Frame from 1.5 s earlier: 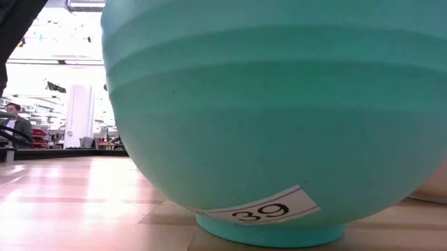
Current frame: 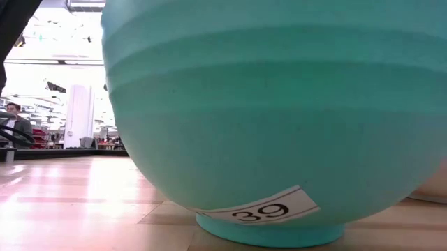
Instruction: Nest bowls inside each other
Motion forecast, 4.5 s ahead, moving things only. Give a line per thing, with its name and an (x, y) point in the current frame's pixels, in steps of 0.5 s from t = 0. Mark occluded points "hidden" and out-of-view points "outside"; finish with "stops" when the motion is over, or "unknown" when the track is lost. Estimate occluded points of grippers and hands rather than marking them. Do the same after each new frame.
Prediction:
beige bowl: (441, 153) (441, 153) (441, 153) (441, 153) (441, 153) (443, 144) hidden hidden hidden hidden

